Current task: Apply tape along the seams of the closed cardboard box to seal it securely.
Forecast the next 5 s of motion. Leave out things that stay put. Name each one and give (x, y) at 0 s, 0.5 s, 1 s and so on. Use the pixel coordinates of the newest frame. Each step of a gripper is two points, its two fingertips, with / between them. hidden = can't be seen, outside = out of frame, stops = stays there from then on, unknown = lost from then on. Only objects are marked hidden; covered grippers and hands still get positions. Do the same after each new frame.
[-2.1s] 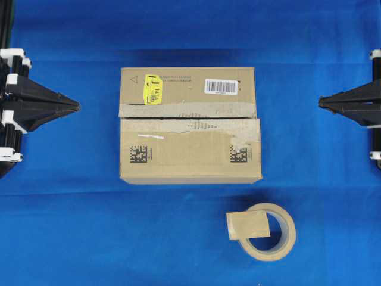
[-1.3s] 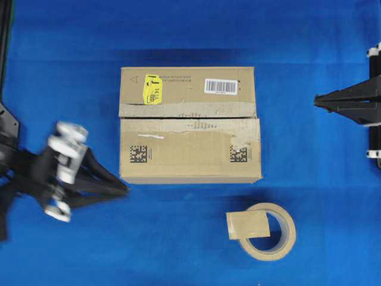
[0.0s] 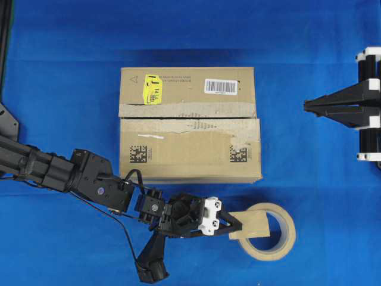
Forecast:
beige tape strip: (248, 225) (250, 224) (248, 223) (226, 208) (211, 166) (207, 149) (202, 132) (198, 118) (197, 118) (196, 118) (194, 119)
left gripper: (242, 225)/(241, 228) (236, 224)/(236, 227) (232, 224)/(232, 227) (220, 209)/(219, 212) (201, 167)/(201, 170) (196, 152)/(196, 154) (191, 136)/(191, 138) (187, 123)/(187, 126) (185, 124)/(185, 126) (183, 123)/(183, 125) (181, 121)/(181, 124)
right gripper: (304, 104)/(304, 107) (300, 106)/(300, 109) (299, 106)/(299, 109) (299, 107)/(299, 110) (291, 105)/(291, 108) (270, 104)/(270, 107) (249, 103)/(249, 106) (229, 102)/(229, 106) (212, 98)/(211, 110) (204, 102)/(203, 116) (201, 108)/(201, 122)

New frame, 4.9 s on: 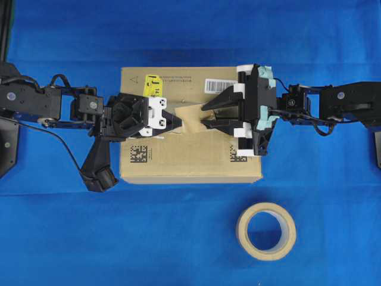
left gripper: (182, 121)/(182, 124) (179, 120)/(179, 122) (190, 113)/(190, 116) (187, 113)/(187, 116) (185, 112)/(185, 115) (183, 112)/(183, 115) (179, 109)/(172, 117) (175, 106)/(161, 119) (179, 109)/(176, 121) (187, 116)/(187, 119) (191, 119)/(191, 122)
right gripper: (201, 108)/(201, 122) (201, 108)/(201, 122) (201, 108)/(200, 122) (201, 108)/(201, 122) (201, 108)/(201, 122) (199, 110)/(199, 123) (203, 108)/(203, 122) (207, 107)/(207, 121) (195, 96)/(195, 107) (181, 101)/(181, 103) (181, 108)/(181, 111)

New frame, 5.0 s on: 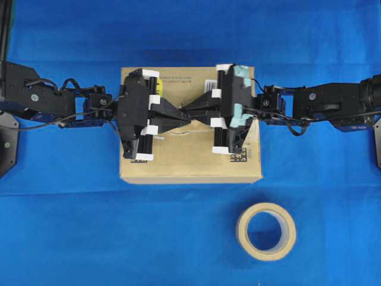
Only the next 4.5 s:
left gripper: (191, 119)/(191, 122) (179, 116)/(179, 118) (167, 112)/(167, 114) (190, 127)/(190, 129) (185, 129)/(185, 131) (173, 126)/(173, 128) (163, 136)/(163, 138) (129, 131)/(129, 133) (90, 125)/(90, 127) (76, 129)/(76, 131)
right gripper: (181, 108)/(181, 111) (192, 109)/(192, 112) (204, 110)/(204, 113) (178, 108)/(178, 111) (177, 121)/(177, 123) (196, 128)/(196, 130) (206, 132)/(206, 134) (238, 118)/(238, 120) (278, 120)/(278, 122) (294, 123)/(294, 126)

